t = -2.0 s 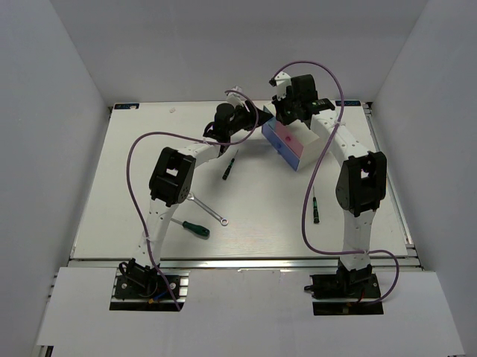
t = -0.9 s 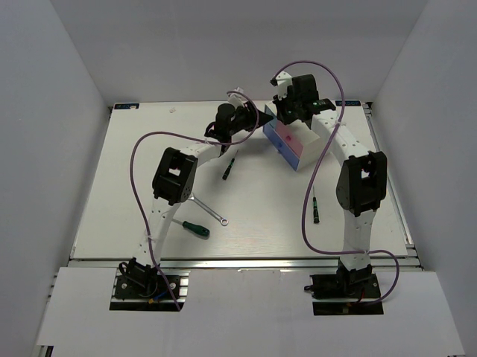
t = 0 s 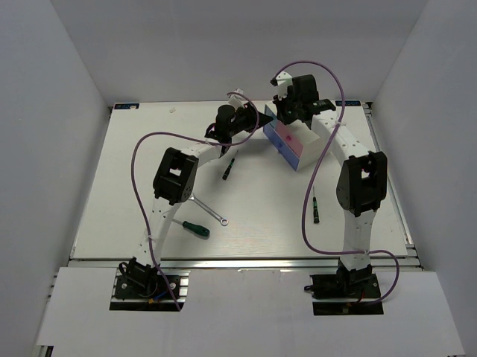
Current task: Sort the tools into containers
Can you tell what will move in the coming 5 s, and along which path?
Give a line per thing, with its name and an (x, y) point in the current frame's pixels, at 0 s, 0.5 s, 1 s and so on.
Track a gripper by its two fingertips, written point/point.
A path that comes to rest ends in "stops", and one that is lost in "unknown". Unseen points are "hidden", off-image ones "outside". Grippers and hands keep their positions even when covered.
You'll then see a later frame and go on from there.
light blue drawer: (271, 118) (265, 120) (260, 124) (258, 125) stops
small black-green precision screwdriver: (230, 167) (230, 167) (230, 167) (230, 167) (230, 167) (230, 167) (229, 165) (228, 166) (228, 145) hidden hidden
robot's left gripper: (269, 119)/(272, 118) (261, 124)/(264, 123) (247, 132)/(250, 131) (241, 140)/(249, 137) (227, 128)/(236, 128) (225, 162)/(235, 166) (221, 165)/(231, 168) (224, 168)/(228, 169) (226, 140)/(230, 143) (234, 113)/(237, 116) (236, 117)/(237, 121)
robot's right gripper: (278, 118)/(279, 118) (279, 119)/(280, 118) (279, 118)/(280, 118) (277, 120)/(280, 118) (274, 128)/(285, 120) (287, 142)/(300, 129) (286, 146)/(298, 133) (289, 145)/(302, 132) (289, 146)/(301, 133) (293, 148)/(306, 136) (298, 147)/(311, 137)

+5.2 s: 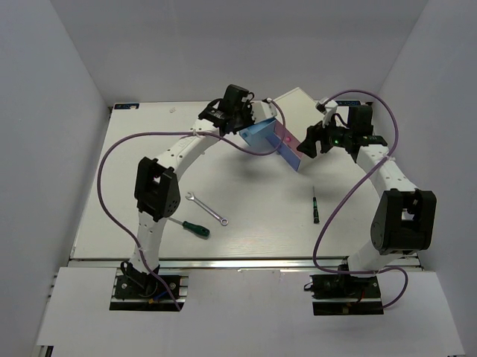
robot's left gripper: (240, 118)/(242, 122) (249, 112)/(251, 117) (244, 119)/(245, 123) (247, 112)/(248, 116) (246, 117)/(247, 122) (245, 119)/(246, 123) (250, 116)/(250, 120) (250, 117)/(251, 122) (247, 119)/(248, 123) (246, 118)/(246, 123) (249, 114)/(250, 118)

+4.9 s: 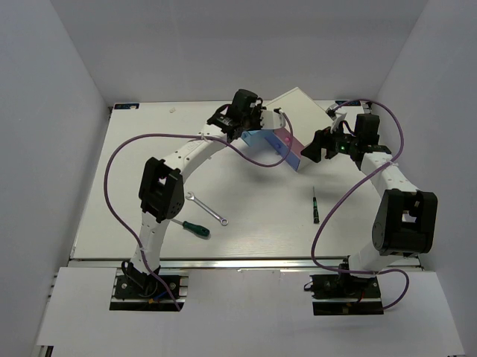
robot's left gripper: (249, 113)/(249, 118) (248, 119)/(248, 123) (247, 119)/(248, 124) (248, 109)/(251, 124) (240, 95)/(242, 98) (178, 124)/(199, 121) (183, 153)/(203, 149) (179, 167)/(198, 162) (180, 170)/(198, 164) (181, 172)/(200, 166) (181, 174)/(199, 168)
robot's right gripper: (301, 152)/(314, 144) (301, 152)/(314, 144) (301, 152)/(314, 144) (301, 152)/(314, 144) (302, 156)/(312, 148) (311, 194)/(317, 176) (322, 222)/(317, 207) (326, 220)/(320, 204) (320, 224)/(314, 209) (318, 222)/(312, 207) (312, 201)/(311, 190)

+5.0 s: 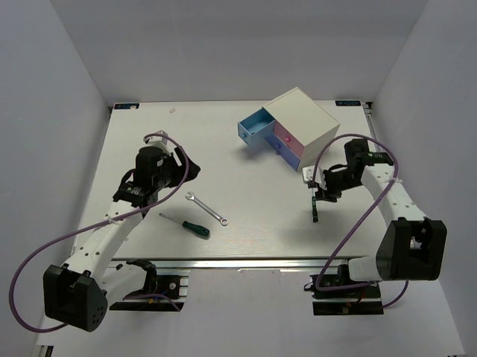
small black-green precision screwdriver: (315, 207) hidden hidden (313, 205) (309, 202) (280, 197) (248, 159) (231, 127) (247, 120) (254, 123) (258, 121)
robot's left gripper: (181, 173)/(199, 167) (182, 174)/(200, 168) (183, 174)/(201, 168) (183, 176)/(201, 170) (182, 176)/(200, 169) (184, 174)/(202, 167) (184, 173)/(201, 165) (186, 174)/(203, 167) (190, 171)/(206, 164) stops
robot's right gripper: (313, 200)/(311, 188) (307, 216)/(318, 208) (311, 216)/(320, 214) (312, 216)/(319, 216) (311, 215)/(313, 215) (288, 211)/(290, 209) (253, 180)/(255, 178) (226, 135)/(228, 137) (234, 120)/(234, 123) (246, 123)/(246, 127) (253, 119)/(253, 122)

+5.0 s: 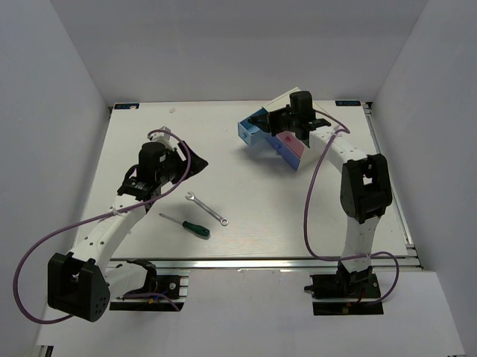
light blue drawer: (256, 126) (256, 126) (256, 126) (256, 126) (256, 126) (257, 126) (259, 125) (264, 121) stops
robot's left gripper: (191, 170)/(207, 162) (191, 168)/(207, 160) (200, 161)/(207, 158) (227, 148)/(231, 147) (237, 148)/(244, 145) (241, 141)/(248, 139) (244, 139)/(251, 137) (258, 133)/(265, 131) (267, 134)/(267, 134) (268, 138)/(277, 135) (279, 141)/(286, 138)
robot's right gripper: (253, 119)/(253, 122) (253, 112)/(254, 126) (251, 114)/(251, 114) (265, 112)/(277, 105) (303, 113)/(317, 106) (309, 110)/(326, 104) (315, 113)/(326, 110) (318, 115)/(321, 114) stops

